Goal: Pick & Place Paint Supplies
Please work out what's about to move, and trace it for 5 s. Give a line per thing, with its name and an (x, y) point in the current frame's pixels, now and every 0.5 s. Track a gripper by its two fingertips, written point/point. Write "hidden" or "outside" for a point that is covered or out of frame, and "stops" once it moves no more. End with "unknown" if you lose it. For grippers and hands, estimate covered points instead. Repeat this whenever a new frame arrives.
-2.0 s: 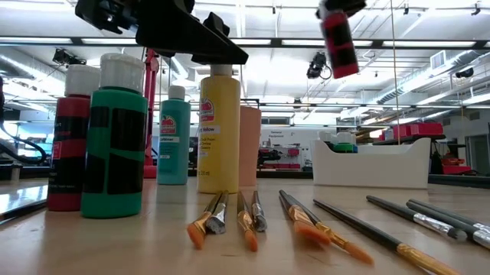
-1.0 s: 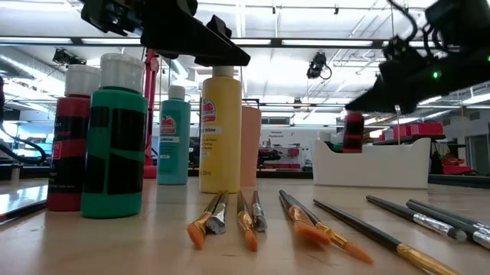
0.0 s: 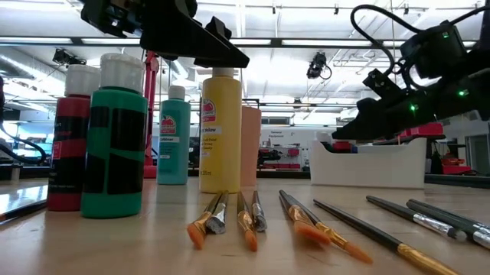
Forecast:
green paint bottle with black tape: (116, 137) (116, 137) (116, 137) (116, 137) (116, 137) (116, 137) (116, 137) (120, 131) (147, 102) (192, 80) (236, 58)
robot's left gripper: (248, 61)/(228, 54) (248, 61)/(228, 54) (248, 62)/(229, 56) (248, 60)/(229, 54) outside (180, 39)/(139, 3) (158, 67)/(98, 28) (164, 88)/(119, 66) (184, 25)/(154, 7) (244, 0)/outside outside
robot's right gripper: (333, 138)/(338, 138) (331, 133)/(337, 133) (321, 98)/(325, 102) (280, 23)/(276, 33) (268, 11)/(264, 23) (268, 11)/(263, 22) (268, 10)/(263, 21) (269, 6)/(262, 21) (269, 6)/(262, 21) (293, 12)/(274, 38) (256, 22)/(239, 50)

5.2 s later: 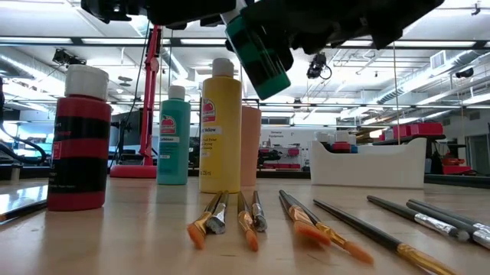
green paint bottle with black tape: (253, 49) (251, 51) (270, 53) (325, 58) (350, 76) (368, 117) (372, 133) (371, 139) (372, 145) (378, 156) (371, 141)
robot's left gripper: (252, 2)/(236, 1) (252, 1)/outside outside outside outside stops
robot's right gripper: (246, 17)/(230, 45) (245, 40)/(236, 54) (250, 40)/(241, 54) (318, 61)/(312, 68) (342, 66)/(344, 67) (357, 118)/(363, 119) (362, 131)/(369, 133) (359, 135)/(367, 138) (358, 137)/(368, 140) (357, 139)/(366, 141) (356, 124)/(361, 125)

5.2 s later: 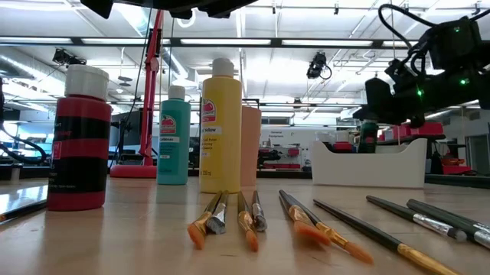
green paint bottle with black tape: (368, 136) (370, 144) (366, 150) (361, 156) stops
red paint bottle with black tape: (80, 139) (80, 139) (80, 139) (80, 139) (80, 139) (80, 139) (80, 139) (80, 139) (80, 139) (124, 122) (231, 70)
robot's left gripper: outside outside outside outside outside (265, 6)/outside (234, 64)/(215, 49) (176, 74)/(134, 54) (126, 90)/(69, 69) (129, 97)/(98, 90) (239, 33)/(227, 28)
robot's right gripper: (353, 117)/(359, 119) (353, 126)/(359, 128) (347, 133)/(353, 135) (337, 134)/(345, 135) (335, 125)/(344, 125) (324, 78)/(325, 84) (333, 67)/(327, 75) (336, 69)/(327, 79) (336, 68)/(327, 79) (337, 67)/(327, 79) (321, 15)/(306, 34)

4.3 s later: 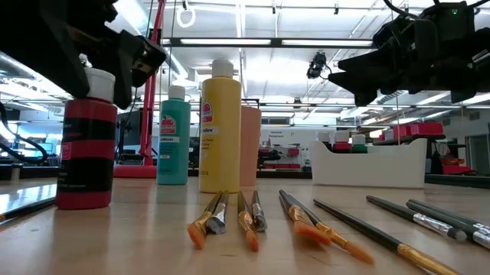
red paint bottle with black tape: (88, 140) (195, 87) (245, 63) (256, 56) (272, 52) (308, 55) (344, 59) (368, 80) (373, 128) (374, 142) (374, 149)
robot's left gripper: (125, 103)/(84, 93) (202, 56)/(184, 51) (255, 31)/(246, 27) (256, 30)/(246, 28) (263, 18)/(254, 18) (265, 21)/(253, 20) (265, 22)/(254, 21) (264, 23)/(251, 21) (264, 23)/(252, 21) (265, 19)/(253, 18) (265, 18)/(253, 19)
robot's right gripper: (337, 67)/(327, 79) (332, 27)/(320, 44) (293, 17)/(275, 37) (257, 32)/(244, 54) (252, 32)/(243, 47) (264, 31)/(253, 45) (311, 28)/(307, 37) (350, 90)/(354, 90) (359, 130)/(365, 131) (352, 138)/(357, 140) (347, 138)/(352, 141)

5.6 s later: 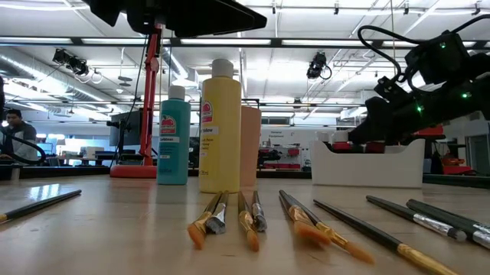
red paint bottle with black tape: (374, 156) (364, 149) (358, 146) (358, 146) (358, 156) stops
large yellow paint bottle: (220, 128) (220, 128) (220, 128) (220, 128) (220, 128) (220, 128) (219, 128) (214, 128) (209, 128) (206, 125) (208, 112)
robot's left gripper: (266, 20)/(253, 21) (266, 22)/(253, 23) (266, 23)/(253, 23) (266, 23)/(253, 22) (266, 23)/(253, 22) (266, 24)/(254, 24) (267, 26)/(261, 27) outside (197, 10)/(189, 5) stops
robot's right gripper: (345, 141)/(352, 143) (344, 138)/(348, 140) (339, 119)/(343, 120) (339, 124)/(343, 125) (339, 125)/(343, 126) (336, 111)/(341, 113) (314, 4)/(307, 17) (255, 15)/(250, 30) (204, 53)/(203, 68) (201, 36)/(199, 51) (197, 64)/(196, 74)

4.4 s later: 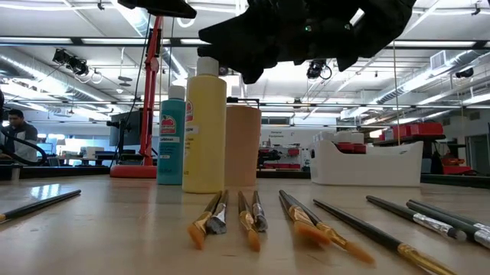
large yellow paint bottle: (205, 128) (207, 115) (210, 102) (273, 103) (337, 104) (376, 118) (379, 141) (382, 147) stops
robot's left gripper: (196, 13)/(186, 8) (196, 9)/(186, 3) (196, 10)/(185, 5) (194, 13)/(183, 8) (195, 5)/outside (195, 5)/outside (195, 5)/outside (195, 5)/outside (195, 5)/outside (196, 10)/(186, 1) (191, 67)/(190, 63)
robot's right gripper: (201, 35)/(199, 51) (198, 65)/(196, 78) (205, 43)/(205, 53) outside/(303, 3) (353, 54)/(359, 55) (365, 94)/(373, 94) (370, 114)/(379, 115) (370, 115)/(380, 115) (350, 67)/(361, 72) (341, 29)/(337, 42) (322, 38)/(322, 48)

